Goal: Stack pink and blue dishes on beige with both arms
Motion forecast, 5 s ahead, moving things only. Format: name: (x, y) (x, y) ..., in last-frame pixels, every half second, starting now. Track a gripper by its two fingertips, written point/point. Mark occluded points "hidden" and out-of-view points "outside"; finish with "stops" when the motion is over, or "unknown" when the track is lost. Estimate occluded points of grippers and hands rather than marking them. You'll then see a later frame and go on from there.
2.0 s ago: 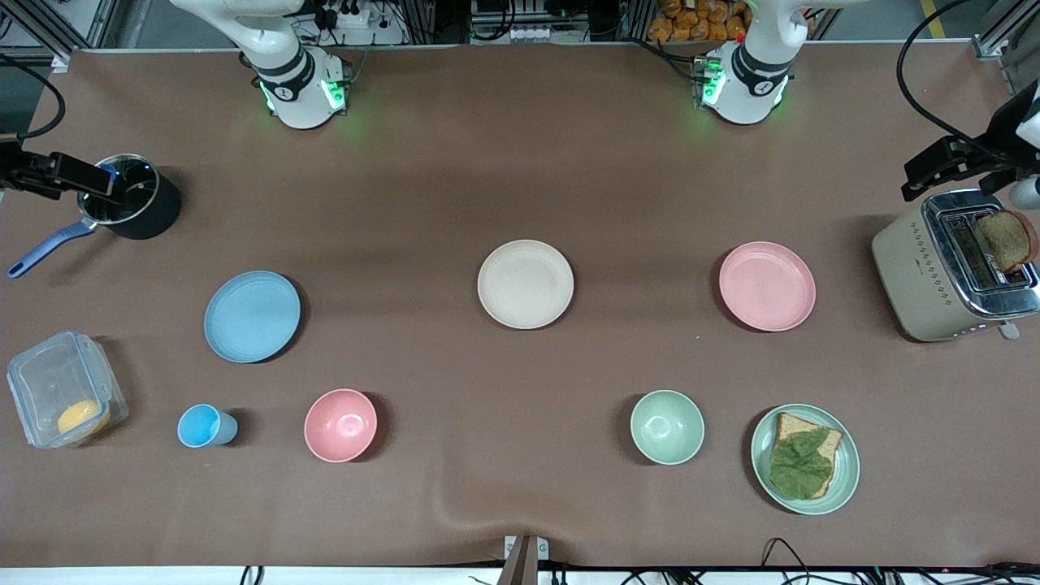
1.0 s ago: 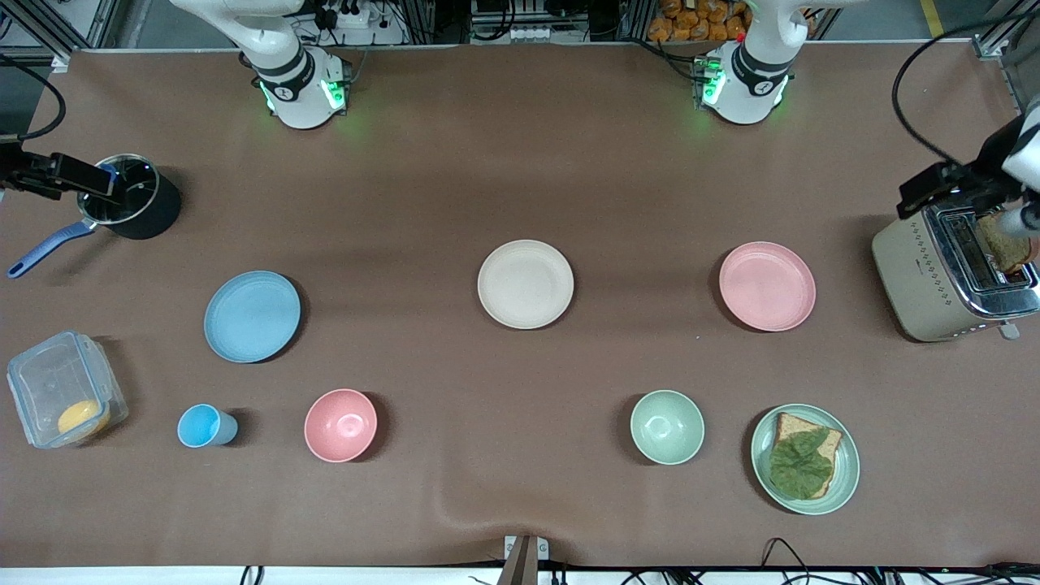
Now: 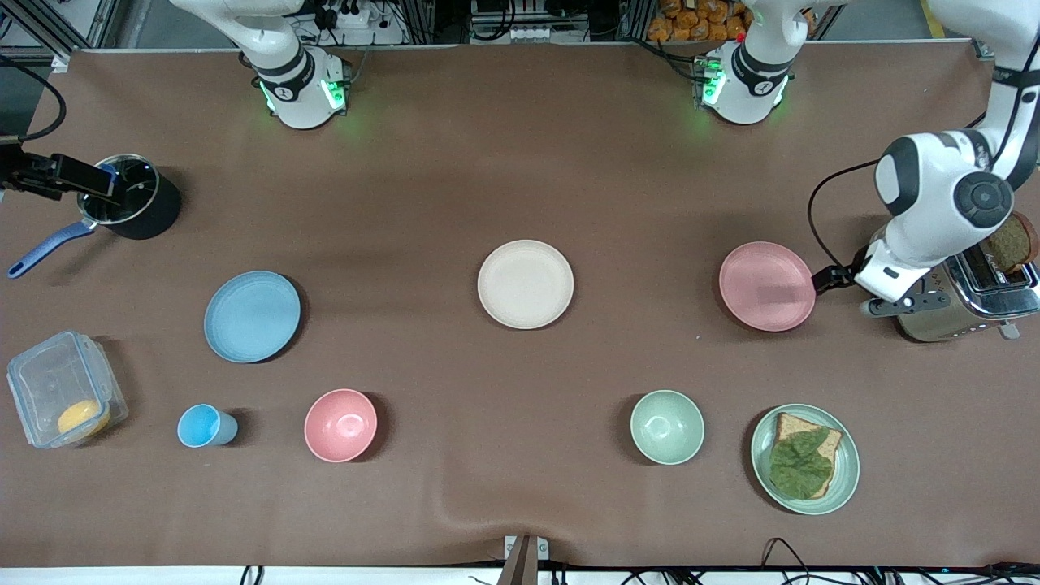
pink plate: (767, 286) (767, 286) (767, 286) (766, 295) (754, 307) (699, 311) (610, 297) (577, 287) (544, 276) (526, 277) (525, 281)
robot's left gripper: (820, 291)/(865, 286) (802, 296)/(844, 291) (797, 293)/(832, 288) (809, 292)/(816, 291) (805, 308)/(808, 308) (756, 309)/(759, 309) (638, 274)/(641, 273) (595, 252)/(598, 252) (574, 258)/(576, 257) (566, 260)/(571, 259) (557, 277)/(593, 271)
robot's right gripper: (65, 194)/(122, 198) (132, 236)/(184, 238) (149, 263)/(199, 264) (169, 295)/(216, 291) (190, 303)/(234, 298) (207, 307)/(248, 301) (199, 316)/(238, 308) (198, 319)/(236, 311) (194, 322)/(231, 313) (201, 320)/(228, 314) (211, 320)/(214, 319)

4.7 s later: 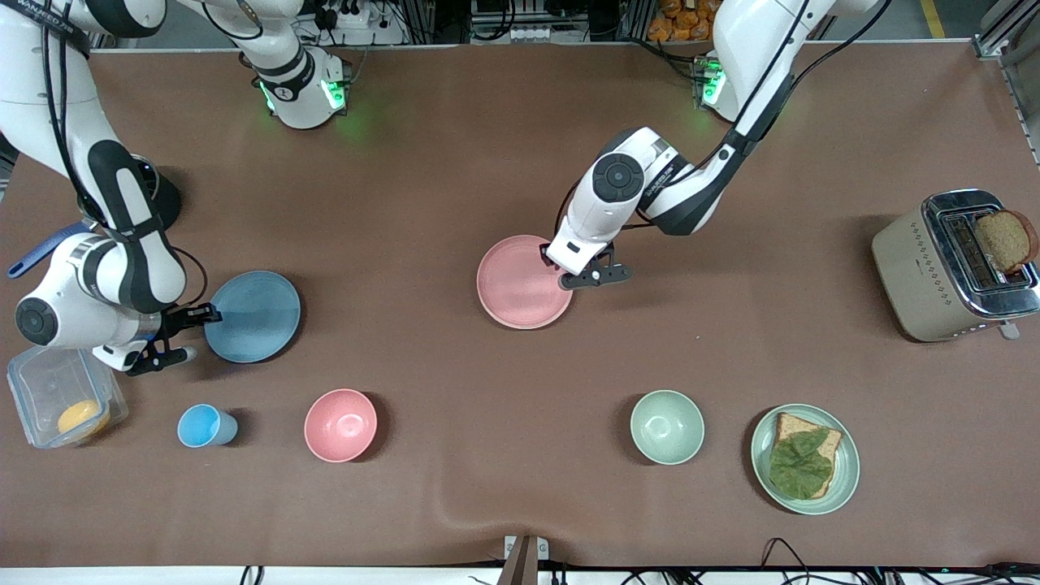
blue plate: (252, 317) (253, 314) (249, 306) (249, 301) (252, 296) (253, 294) (253, 294) (253, 294) (253, 294) (253, 294) (270, 290)
robot's left gripper: (556, 264)/(575, 261) (595, 284)/(644, 276) (742, 263)/(801, 252) (880, 243)/(949, 233) (904, 237)/(974, 225) (894, 237)/(964, 225) (875, 238)/(945, 228) (863, 236)/(931, 228) stops
robot's right gripper: (205, 321)/(219, 316) (212, 321)/(214, 320) (204, 315)/(206, 314) (200, 312)/(202, 311) (203, 307)/(205, 306) (204, 306)/(207, 305) (205, 305)/(207, 304) (205, 305)/(207, 304) (205, 305)/(207, 304) (205, 305)/(207, 304) (223, 301)/(225, 300)

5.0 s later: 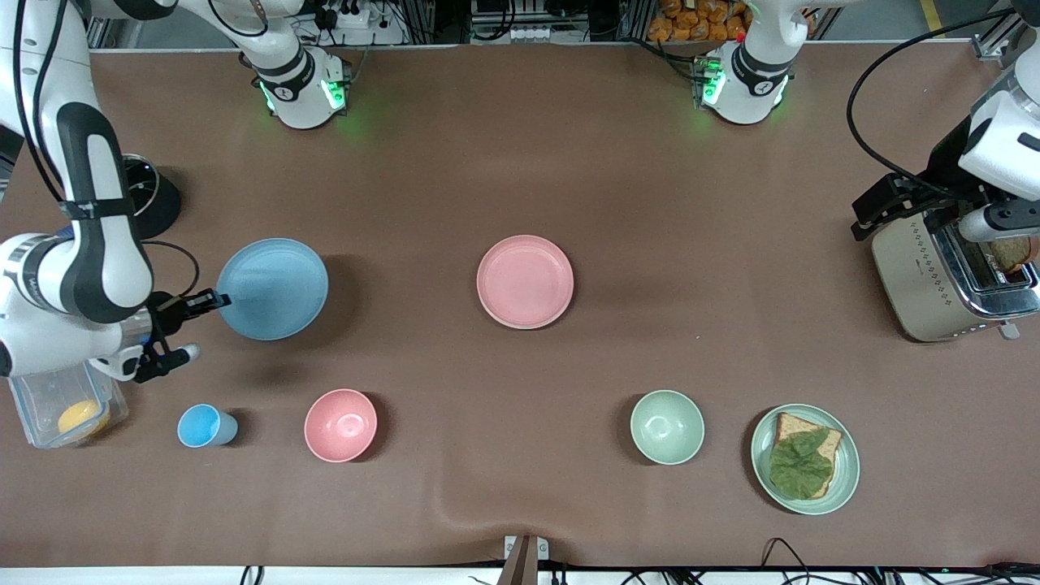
blue plate: (271, 289) (346, 286) (431, 285) (483, 281) (511, 276) (519, 276) stops
robot's left gripper: (859, 235)/(924, 228) (859, 235)/(925, 228) (859, 235)/(925, 228) (859, 235)/(925, 228) (859, 235)/(925, 228) (859, 235)/(925, 228) (860, 235)/(926, 228) (861, 235)/(927, 228) (877, 229)/(944, 221) (898, 216)/(967, 211) (884, 218)/(951, 215)
robot's right gripper: (226, 300)/(228, 299) (300, 292)/(302, 291) (389, 277)/(391, 277) (438, 268)/(440, 268) (470, 260)/(473, 260) (479, 258)/(482, 258) (478, 259)/(483, 260) (437, 260)/(472, 269) (324, 286)/(366, 295) (205, 278)/(250, 275) (118, 246)/(175, 238)

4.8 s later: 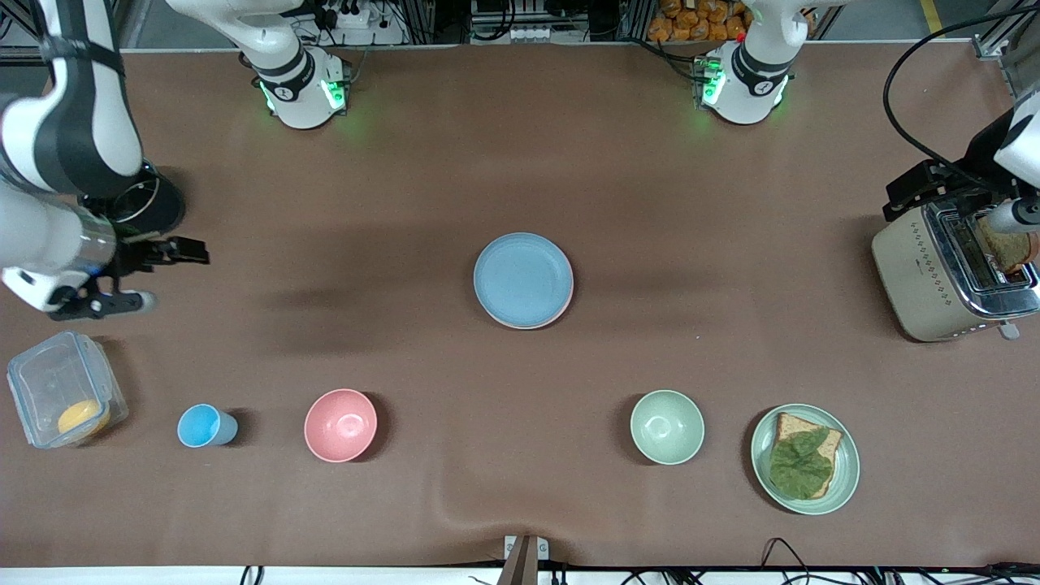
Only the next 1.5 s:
robot's right gripper: (153, 266)/(204, 258) (95, 211)/(155, 207) stops

